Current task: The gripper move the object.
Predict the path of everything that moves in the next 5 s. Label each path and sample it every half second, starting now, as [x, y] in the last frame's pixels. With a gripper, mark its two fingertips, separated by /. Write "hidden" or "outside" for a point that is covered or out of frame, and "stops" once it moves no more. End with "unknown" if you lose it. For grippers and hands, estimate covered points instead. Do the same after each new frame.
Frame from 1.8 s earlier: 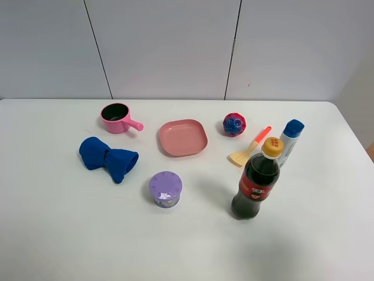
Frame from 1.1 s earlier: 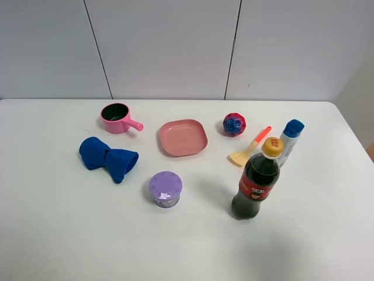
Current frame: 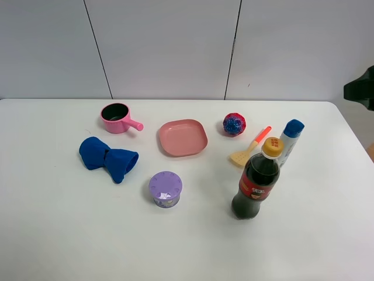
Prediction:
white shampoo bottle with blue cap: [288, 144] [288, 144] [288, 144] [288, 144] [288, 144] [288, 144] [288, 146] [289, 148] [286, 130] [225, 102] [145, 120]
black robot gripper: [345, 94]/[372, 109] [305, 114]/[345, 121] [284, 122]/[323, 130] [277, 131]/[314, 142] [274, 136]/[309, 147] [273, 138]/[306, 146] [277, 138]/[302, 143] [282, 138]/[299, 141] [282, 119]/[298, 121] [221, 89]/[237, 89] [130, 112]/[152, 107]

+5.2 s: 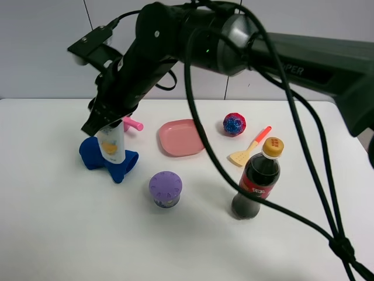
white shampoo bottle with blue cap: [111, 137] [94, 178] [97, 188] [93, 188] stops
black robot gripper: [89, 132]/[116, 125] [71, 185]/[94, 171] [76, 199]/[97, 185] [69, 201]/[90, 186] [51, 182]/[74, 179] outside outside outside outside outside outside

